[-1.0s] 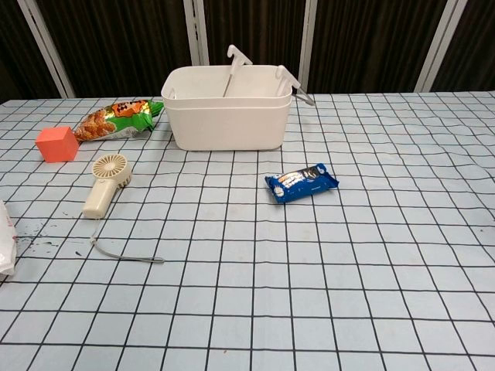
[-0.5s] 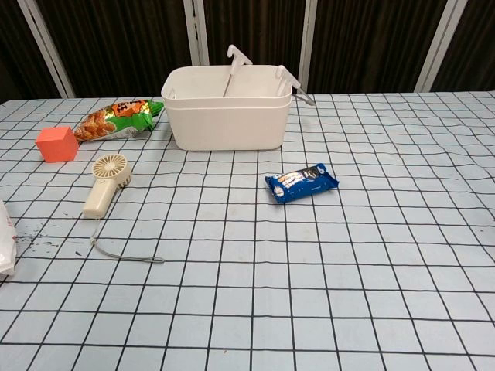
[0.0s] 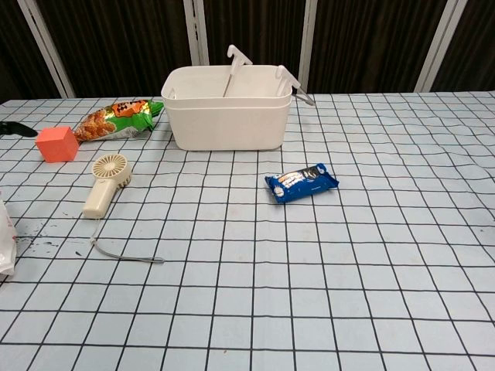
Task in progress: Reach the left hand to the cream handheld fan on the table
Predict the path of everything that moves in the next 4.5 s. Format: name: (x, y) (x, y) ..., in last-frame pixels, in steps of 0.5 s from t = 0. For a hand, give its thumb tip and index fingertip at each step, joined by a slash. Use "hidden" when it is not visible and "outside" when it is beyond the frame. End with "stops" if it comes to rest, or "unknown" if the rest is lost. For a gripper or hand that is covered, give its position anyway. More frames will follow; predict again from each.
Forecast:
left robot hand: (2, 193)/(38, 134) (71, 212)/(101, 165) (69, 217)/(96, 173) (75, 224)/(101, 180) (75, 225)/(101, 179) (76, 219)/(101, 175) (78, 223)/(103, 178) (79, 226)/(104, 180) (83, 223)/(107, 175) (81, 207)/(105, 162)

